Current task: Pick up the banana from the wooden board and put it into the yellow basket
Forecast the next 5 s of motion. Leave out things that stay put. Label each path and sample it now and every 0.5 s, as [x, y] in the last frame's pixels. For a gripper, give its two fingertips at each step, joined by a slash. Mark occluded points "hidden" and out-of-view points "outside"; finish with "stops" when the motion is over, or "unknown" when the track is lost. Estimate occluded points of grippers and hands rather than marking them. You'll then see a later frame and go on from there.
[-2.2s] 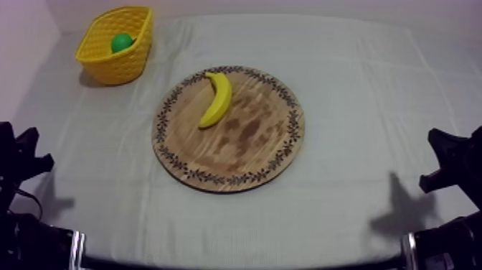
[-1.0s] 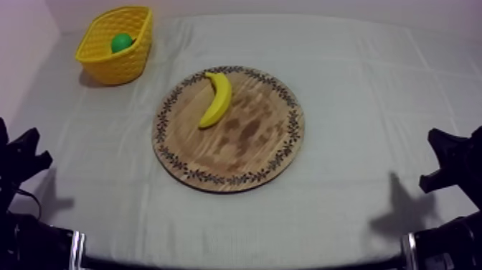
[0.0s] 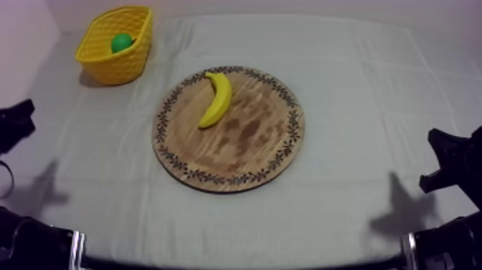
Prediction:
yellow banana: [219, 100] [219, 100] [219, 100] [219, 100] [219, 100] [219, 100] [219, 100] [219, 100] [219, 100] [214, 92] [210, 83]
robot's left gripper: [30, 114]/[30, 114] [27, 9]/[27, 9] outside outside [205, 26]/[205, 26] [180, 28]/[220, 28] [180, 60]/[223, 65] [185, 84]/[224, 92] [197, 91]/[234, 98] [203, 92]/[234, 97] [209, 89]/[227, 92]

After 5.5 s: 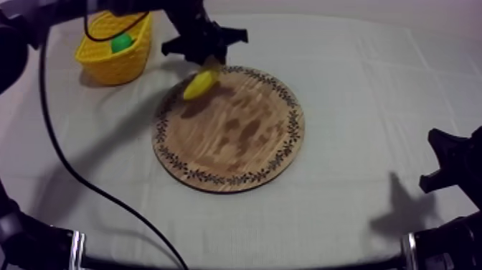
yellow banana: [205, 74] [131, 22] [75, 2] [83, 7] [104, 24] [113, 38] [116, 50] [114, 54] stops
robot's left gripper: [201, 68]/[218, 70] [137, 8]/[155, 8] outside outside [105, 13]/[118, 13] [108, 20]/[124, 20] [100, 14]/[126, 13] outside outside [3, 24]/[3, 24] [8, 96]/[8, 96]

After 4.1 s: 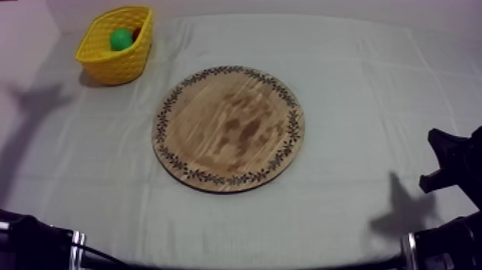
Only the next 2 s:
robot's left gripper: outside outside [14, 106]/[14, 106] [32, 132]/[32, 132] [35, 135]/[35, 135]

